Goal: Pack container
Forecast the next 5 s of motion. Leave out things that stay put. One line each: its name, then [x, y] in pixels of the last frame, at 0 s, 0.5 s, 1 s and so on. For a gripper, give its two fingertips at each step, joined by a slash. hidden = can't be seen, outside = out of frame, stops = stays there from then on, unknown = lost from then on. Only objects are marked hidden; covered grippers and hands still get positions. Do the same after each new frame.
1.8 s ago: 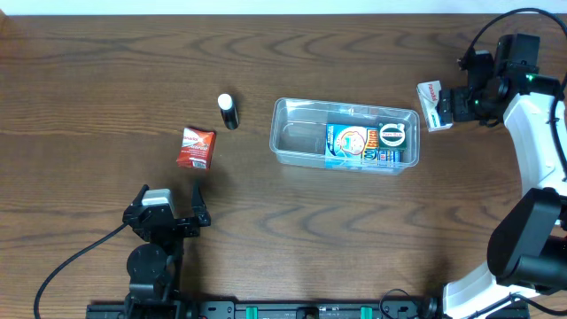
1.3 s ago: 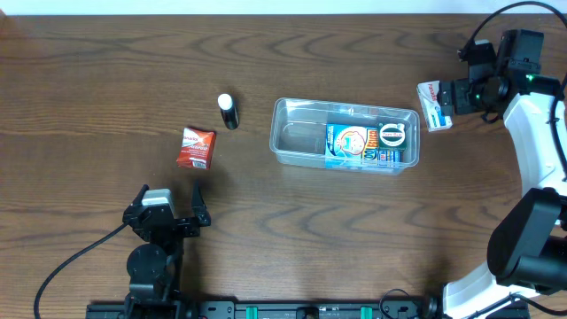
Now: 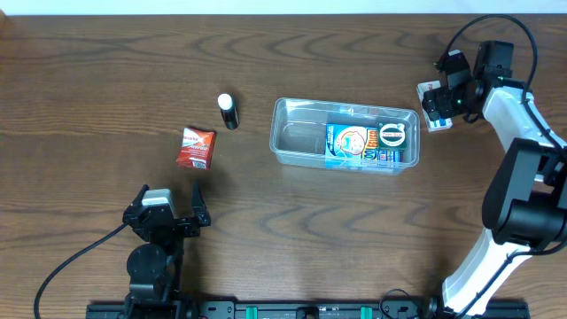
white Panadol box: [434, 106] [435, 106] [435, 106] [436, 105] [437, 105] [438, 105] [438, 105] [438, 105] [439, 106] [453, 79] [392, 112]
robot's right gripper: [424, 104]/[456, 94] [423, 105]/[451, 98] [424, 104]/[447, 101] [427, 108]/[450, 106] [426, 111]/[452, 109] [427, 107]/[451, 104] [428, 107]/[449, 104] [427, 109]/[449, 105] [429, 110]/[447, 107] [451, 76]/[470, 70] [372, 124]/[384, 109]

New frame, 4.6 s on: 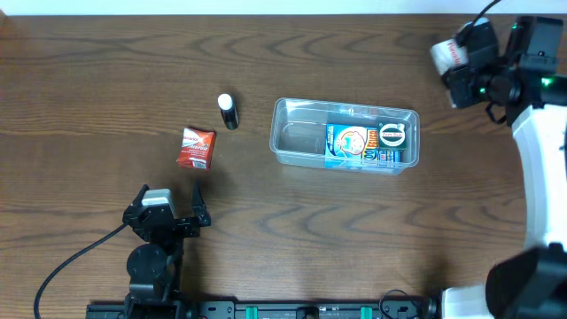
white Panadol box: [456, 73] [376, 121] [365, 144] [366, 150] [367, 153] [371, 153] [370, 122] [357, 129] [353, 136] [354, 139] [355, 144]
robot's right gripper: [440, 80]/[458, 73] [365, 134]/[376, 119] [362, 156]/[369, 142] [361, 168]/[367, 151] [365, 158]/[372, 142] [366, 159]/[373, 144] [363, 129]/[369, 114] [352, 139]/[357, 125] [350, 143]/[355, 129] [351, 147]/[355, 134] [353, 155]/[357, 141]

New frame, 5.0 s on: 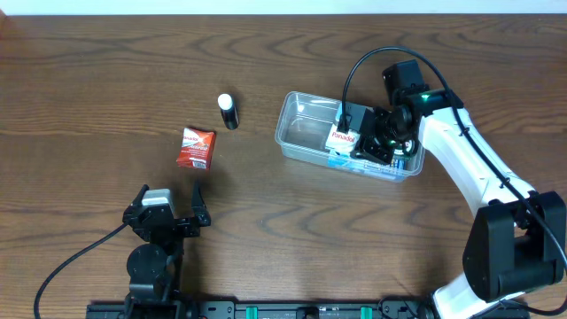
white Panadol box: [355, 144] [360, 149] [363, 152] [364, 158] [361, 161] [361, 161] [361, 160] [359, 160] stops
robot's right gripper: [353, 155]/[357, 141] [352, 159]/[357, 145] [363, 161]/[368, 148] [364, 167]/[371, 144] [362, 150]/[365, 144] [385, 152]/[385, 152] [397, 158]/[397, 158] [391, 159]/[391, 159] [389, 156]/[389, 156] stops

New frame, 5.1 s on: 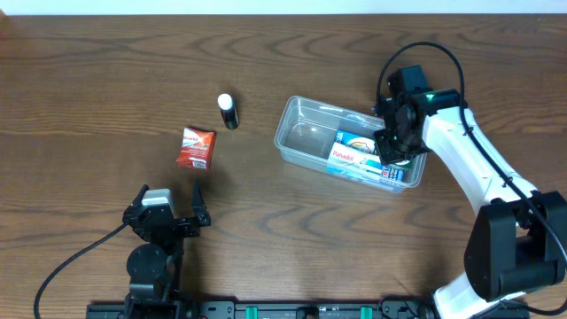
robot's right gripper: [389, 155]/[389, 155] [387, 155]/[387, 155] [384, 154]/[384, 154] [359, 120]/[359, 120] [312, 125]/[312, 125] [311, 143]/[311, 143] [323, 146]/[323, 146] [324, 145]/[324, 145] [321, 147]/[321, 147] [320, 151]/[320, 151] [324, 159]/[324, 159]

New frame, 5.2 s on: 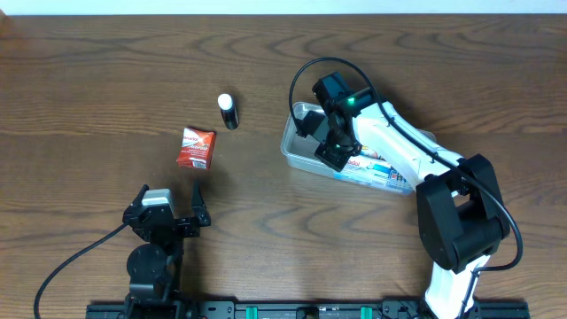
white Panadol box: [365, 167] [366, 167] [366, 167] [366, 167] [366, 167] [365, 166] [363, 164] [369, 154] stops
clear plastic container: [358, 148] [361, 149] [361, 149] [361, 149] [361, 149] [360, 148] [358, 146] [361, 138] stops
robot's right gripper: [330, 158]/[330, 158] [325, 134]/[325, 134] [387, 116]/[387, 116] [427, 123]/[450, 126] [423, 133]/[446, 136] [424, 160]/[431, 161] [425, 146]/[427, 146] [425, 126]/[426, 126] [409, 121]/[435, 120] [423, 82]/[461, 81] [507, 83]/[561, 93]

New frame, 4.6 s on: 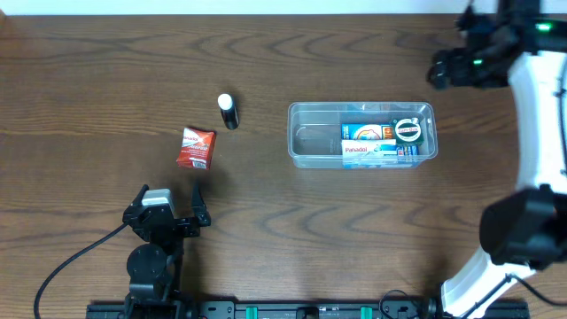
robot's left gripper: [148, 186]/[195, 182] [148, 186]/[195, 182] [148, 186]/[195, 182] [148, 186]/[195, 182] [141, 188]/[189, 181] [142, 183]/[190, 178] [140, 156]/[192, 156] [165, 147]/[209, 149] [176, 143]/[216, 148] [174, 148]/[213, 154] [178, 149]/[205, 153]
robot's right gripper: [436, 76]/[482, 75] [513, 86]/[565, 97] stops

